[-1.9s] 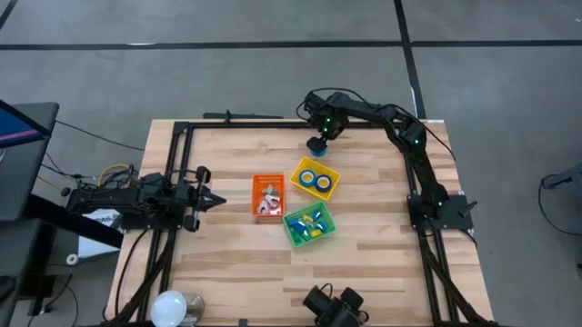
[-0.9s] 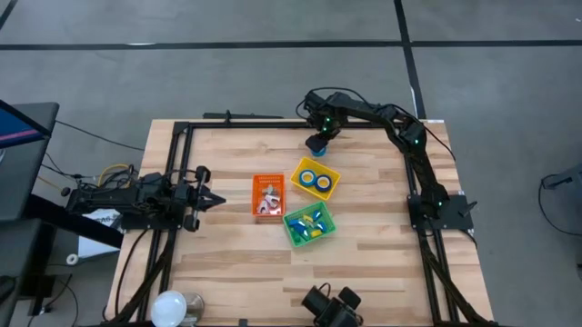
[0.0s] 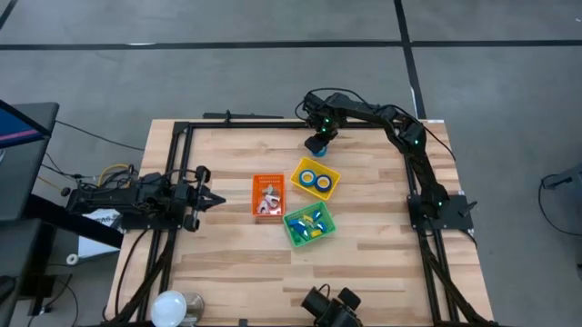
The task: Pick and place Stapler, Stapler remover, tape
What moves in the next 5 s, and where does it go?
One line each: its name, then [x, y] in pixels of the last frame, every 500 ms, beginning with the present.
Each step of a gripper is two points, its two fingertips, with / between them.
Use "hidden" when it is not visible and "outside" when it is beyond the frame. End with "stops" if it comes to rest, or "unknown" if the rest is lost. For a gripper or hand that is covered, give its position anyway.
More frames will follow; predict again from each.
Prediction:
blue tape roll: [318, 150] [317, 144] [315, 135] [313, 145] [311, 155] [309, 164] [309, 171] stops
robot's right gripper: [320, 146]/[322, 144] [320, 140]/[322, 138] [319, 129]/[321, 127] [319, 131]/[321, 128] [315, 150]/[317, 147] [312, 158]/[313, 155] [315, 167]/[316, 164] [314, 169]/[314, 167] [311, 173]/[313, 168] [311, 168]/[315, 158] [318, 153]/[324, 144]

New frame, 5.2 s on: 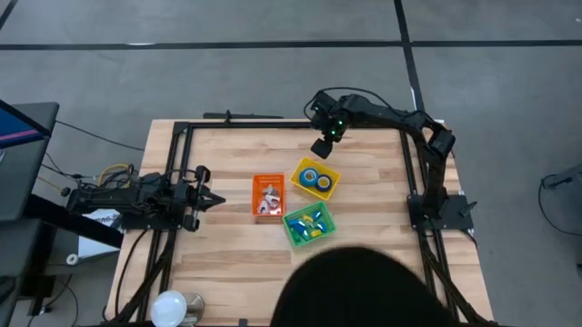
robot's right gripper: [319, 150]/[325, 143] [317, 152]/[322, 145] [299, 151]/[301, 146] [280, 166]/[281, 162] [276, 176]/[276, 175] [281, 178]/[281, 178] [305, 196]/[305, 196] [336, 202]/[336, 202] [348, 207]/[348, 207] [352, 208]/[352, 208] [357, 209]/[357, 209]

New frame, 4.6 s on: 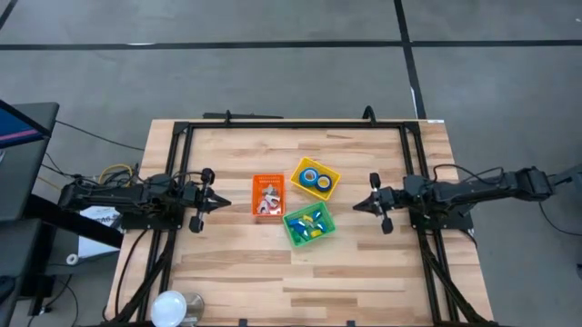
robot's right gripper: [353, 208]/[353, 208] [358, 208]/[358, 208] [360, 203]/[360, 203] [362, 202]/[362, 202] [366, 198]/[366, 198] stops

